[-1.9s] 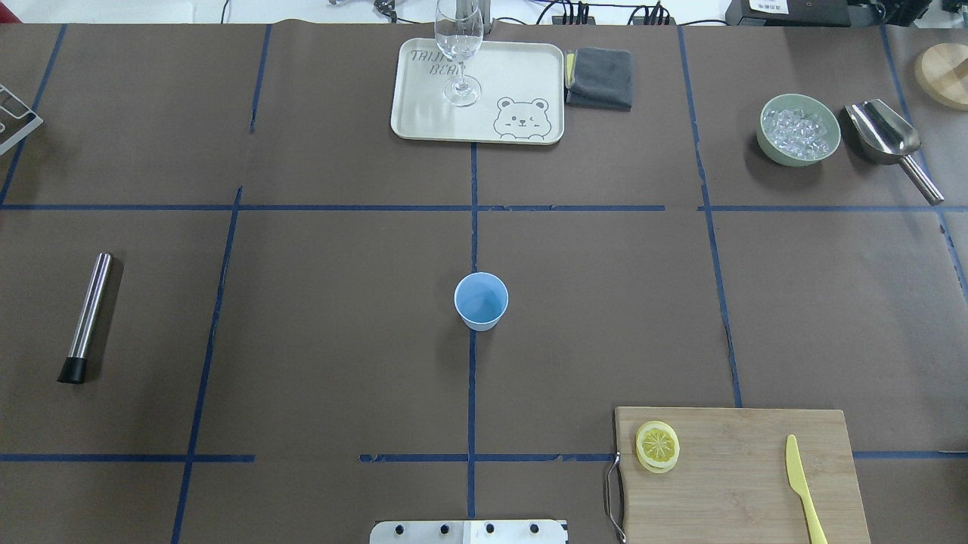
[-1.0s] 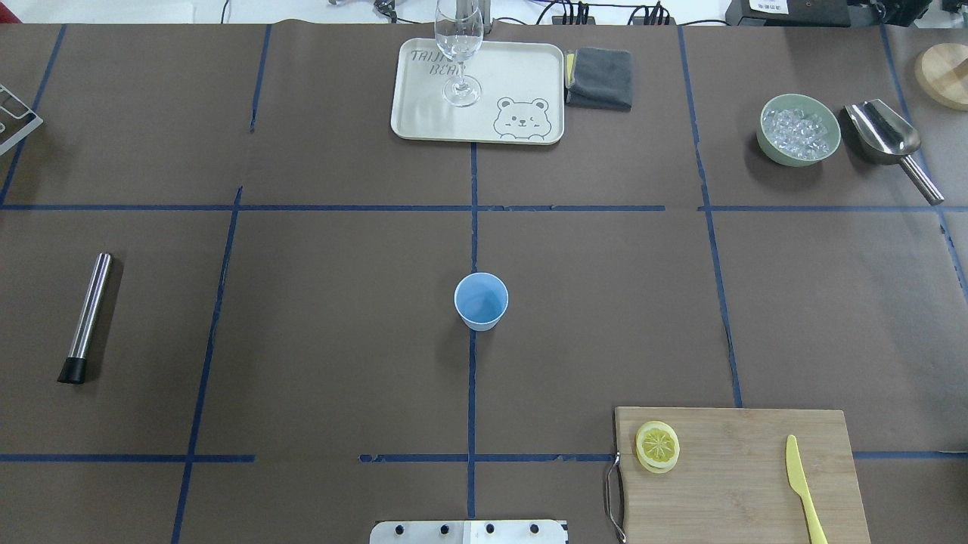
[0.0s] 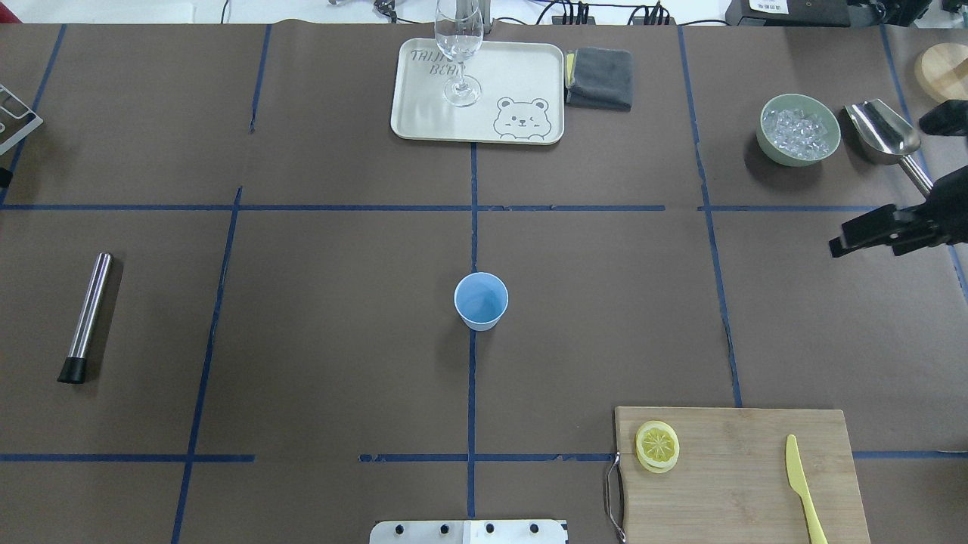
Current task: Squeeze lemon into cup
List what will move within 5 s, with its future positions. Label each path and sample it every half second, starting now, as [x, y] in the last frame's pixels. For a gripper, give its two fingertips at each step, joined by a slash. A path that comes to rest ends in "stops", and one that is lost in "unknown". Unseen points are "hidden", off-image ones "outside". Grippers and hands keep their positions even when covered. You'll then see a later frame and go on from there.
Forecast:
robot's left gripper: outside/[12, 183] outside/[37, 182] outside/[50, 181] outside/[52, 181] outside/[53, 180] outside/[54, 180] outside/[55, 179] stops
robot's right gripper: [804, 265]/[863, 262] [659, 348]/[721, 348] [624, 404]/[686, 403] [624, 427]/[685, 426] [627, 433]/[687, 432] [629, 436]/[689, 434] [629, 438]/[689, 436] [631, 439]/[679, 437] [638, 438]/[677, 436] [639, 441]/[675, 440] [647, 424]/[671, 424]

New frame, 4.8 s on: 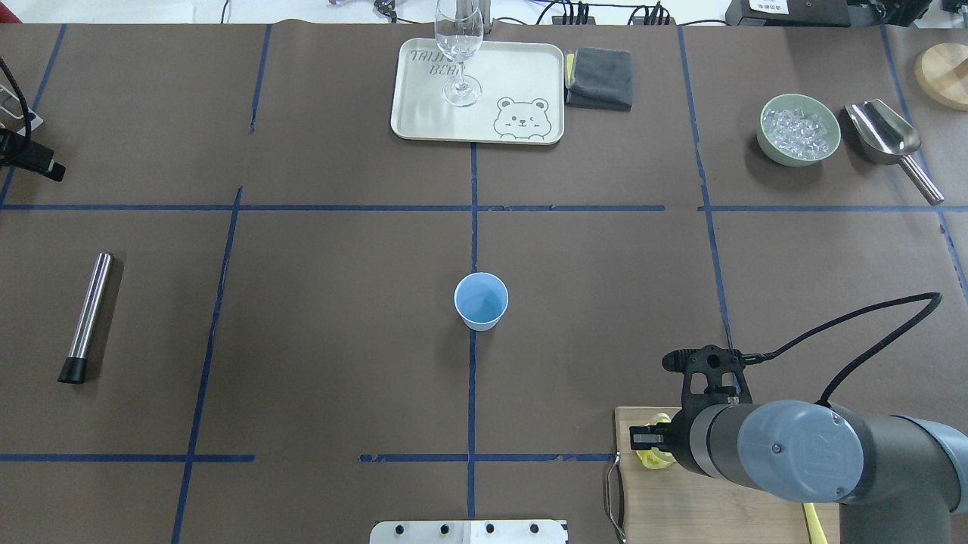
lemon slice: [656, 437] [641, 411] [626, 385] [583, 354] [533, 323] [484, 293] [483, 291] [482, 290] [481, 303] stops
robot's left gripper: [1, 165]/[58, 173] [2, 164]/[60, 172] [4, 161]/[61, 169] [4, 161]/[61, 169] [4, 161]/[61, 169] [3, 161]/[61, 170] [3, 161]/[61, 170] [3, 161]/[61, 170] [3, 161]/[61, 170] [22, 185]/[82, 190] [30, 232]/[88, 235]
robot's right gripper: [646, 433]/[669, 433] [649, 405]/[674, 406] [620, 371]/[648, 374] [544, 314]/[573, 319] [486, 281]/[514, 286] [475, 279]/[503, 284] [472, 279]/[503, 284] [460, 274]/[503, 282] [453, 269]/[514, 279] [483, 240]/[545, 248] [550, 200]/[612, 205]

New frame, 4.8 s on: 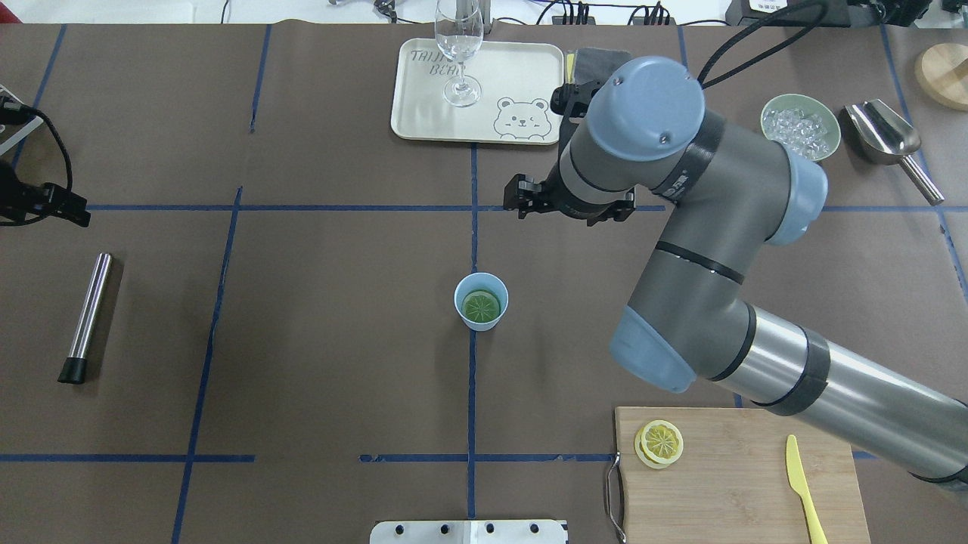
steel muddler with black tip: [88, 319] [88, 319] [88, 319] [88, 318] [89, 318] [91, 311] [101, 279] [134, 209] [193, 161] [261, 133] [326, 107]
robot's left gripper: [25, 214]/[85, 219] [57, 260]/[112, 261] [62, 271]/[117, 271] [68, 272]/[118, 273] [89, 273]/[111, 273] [95, 267]/[112, 268] [105, 233]/[122, 235] [115, 144]/[134, 147] [195, 109]/[214, 113] [257, 75]/[276, 79] [321, 38]/[342, 43]
robot's right gripper: [526, 213]/[588, 219] [585, 184]/[647, 186] [629, 172]/[692, 172] [637, 167]/[700, 167] [642, 163]/[705, 163] [651, 160]/[714, 160] [676, 156]/[739, 156] [696, 152]/[759, 153] [704, 159]/[768, 161] [741, 156]/[805, 157] [871, 165]/[935, 155]

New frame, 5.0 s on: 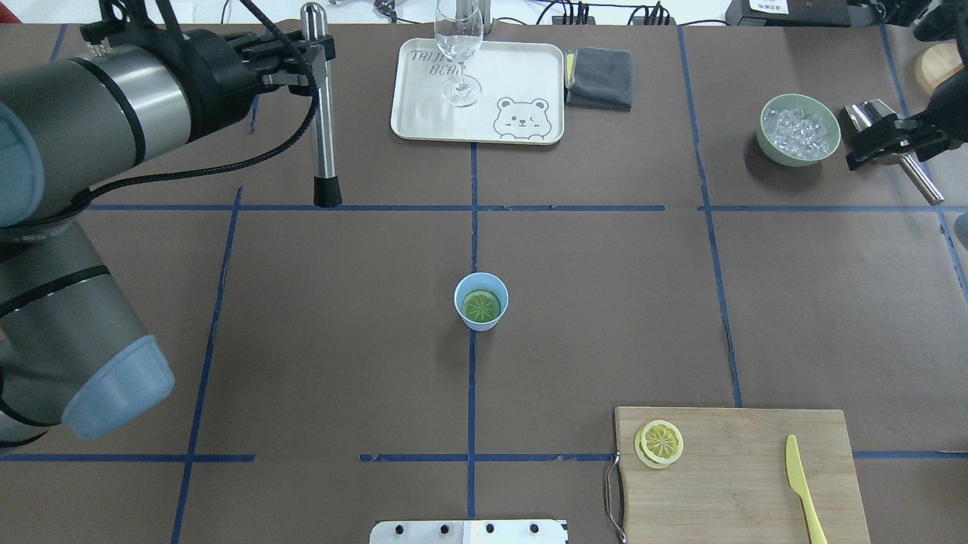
steel muddler with black tip: [321, 107] [392, 110] [416, 144] [435, 181] [450, 216] [442, 234] [458, 244] [473, 250] [477, 247] stops
robot's left gripper: [314, 39]/[336, 44] [375, 38]/[397, 40] [410, 112]/[433, 115] [439, 170]/[462, 175] [443, 175]/[465, 180] [428, 199]/[451, 202] [448, 205]/[470, 208] [461, 213]/[483, 216] [468, 210]/[490, 214] stops
robot's right gripper: [861, 165]/[925, 155] outside outside outside outside outside outside outside outside outside outside

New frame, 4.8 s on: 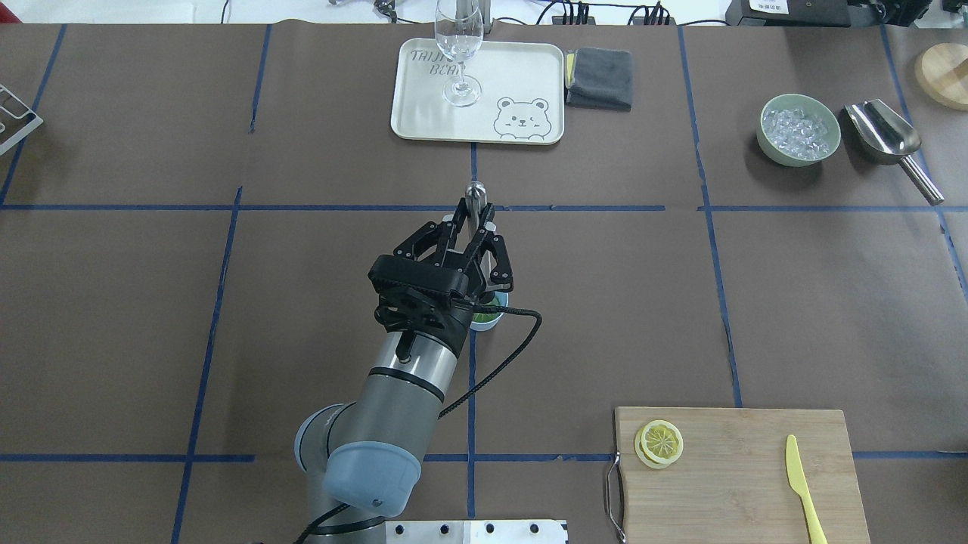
steel muddler with black tip: [479, 242] [479, 249] [478, 252] [478, 252] [480, 228] [471, 192] [430, 174] [397, 176] [373, 184] [345, 208] [316, 238]
robot's left gripper: [468, 201]/[489, 206] [468, 209]/[488, 214] [466, 213]/[486, 218] [467, 213]/[487, 217] [472, 186]/[494, 192] [462, 146]/[486, 156] [414, 121]/[435, 134] [392, 120]/[413, 133] [377, 122]/[398, 136] [362, 137]/[380, 151] [322, 168]/[340, 179]

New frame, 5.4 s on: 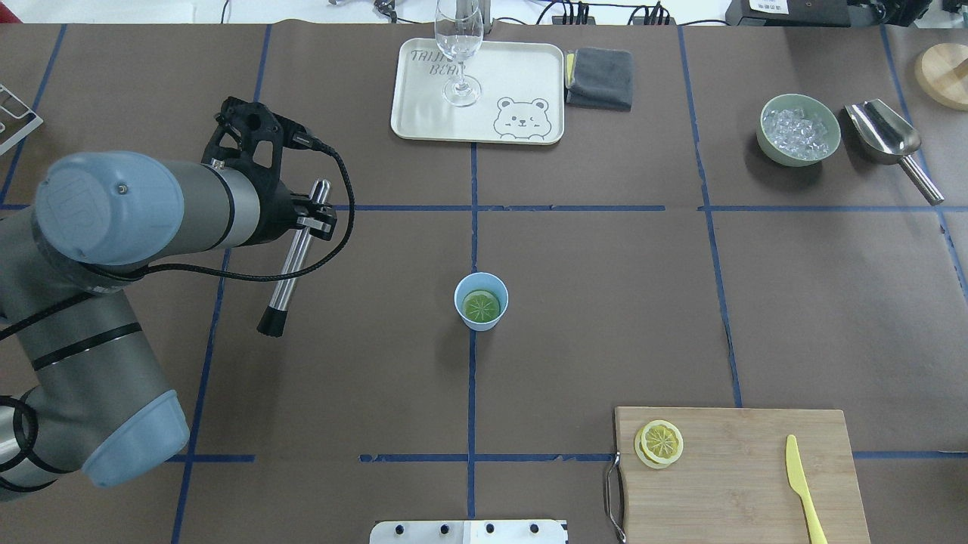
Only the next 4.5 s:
steel muddler with black tip: [295, 260] [262, 258] [195, 278] [160, 294] [144, 298] stops
robot's left gripper: [309, 201]/[327, 209] [260, 200]/[279, 206] [199, 224]/[218, 229] [170, 254]/[188, 258] [137, 254]/[156, 258] [140, 252]/[159, 255] [142, 252]/[160, 255] [122, 240]/[166, 248] [97, 210]/[160, 218] [33, 150]/[98, 161]

